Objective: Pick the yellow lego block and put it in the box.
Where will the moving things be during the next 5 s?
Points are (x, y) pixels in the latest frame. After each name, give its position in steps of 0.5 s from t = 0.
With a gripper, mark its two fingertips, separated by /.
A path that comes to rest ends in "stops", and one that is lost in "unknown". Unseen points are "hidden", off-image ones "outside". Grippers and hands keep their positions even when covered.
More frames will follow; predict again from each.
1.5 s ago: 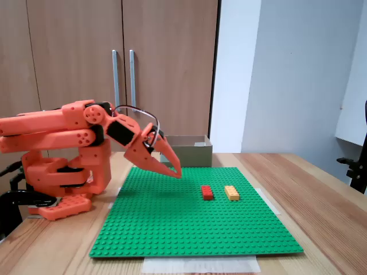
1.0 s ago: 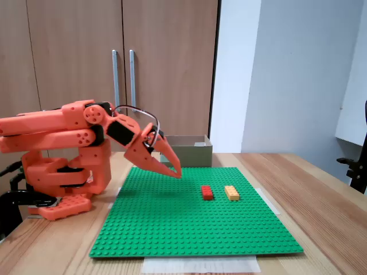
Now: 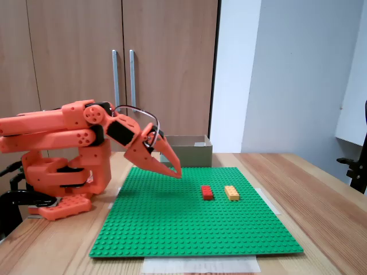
gripper: (177, 186)/(177, 186) (177, 186)/(177, 186) (177, 186)/(177, 186) (177, 186)/(177, 186) (177, 186)/(177, 186) (173, 183)/(173, 183) (176, 164)/(176, 164) (189, 156)/(190, 156) (203, 157)/(205, 156) (203, 150)/(219, 146) (216, 157)/(236, 153)

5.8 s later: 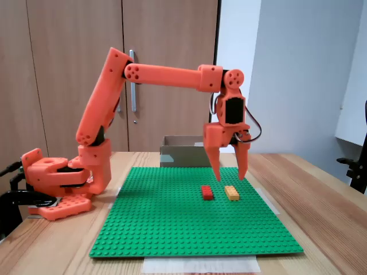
yellow lego block: (232, 193) (232, 193) (232, 193) (232, 193) (232, 193) (232, 193) (231, 193) (229, 191) (229, 177) (220, 140) (191, 112)
gripper: (220, 182)/(238, 181) (225, 188)/(242, 186) (223, 188)/(239, 187) (220, 192)/(237, 191) (222, 194)/(239, 193) (224, 194)/(237, 193) (225, 194)/(234, 194) (225, 194)/(232, 194) (227, 181)/(235, 180) (219, 140)/(227, 137) (185, 114)/(191, 111)

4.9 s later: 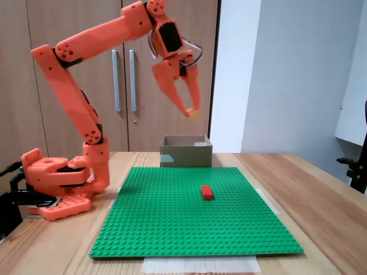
yellow lego block: (192, 113) (186, 108) (193, 105) (185, 117) (188, 130) hidden hidden hidden hidden hidden hidden
gripper: (189, 117)/(195, 114) (183, 112)/(188, 109) (190, 108)/(195, 106) (182, 116)/(185, 114) (184, 136)/(187, 135) (186, 152)/(189, 151) (185, 157)/(189, 156) (187, 145)/(191, 142) (200, 116)/(203, 113) (211, 89)/(211, 89) (219, 83)/(219, 83)

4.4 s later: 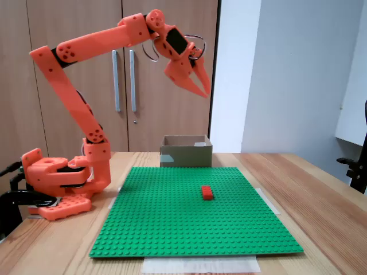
gripper: (208, 94)/(209, 94) (220, 85)/(220, 85) (219, 92)/(219, 92) (209, 102)/(209, 102) (196, 138)/(196, 138) (187, 166)/(187, 166) (183, 181)/(183, 181) (181, 184)/(181, 184) (179, 186)/(179, 186) stops

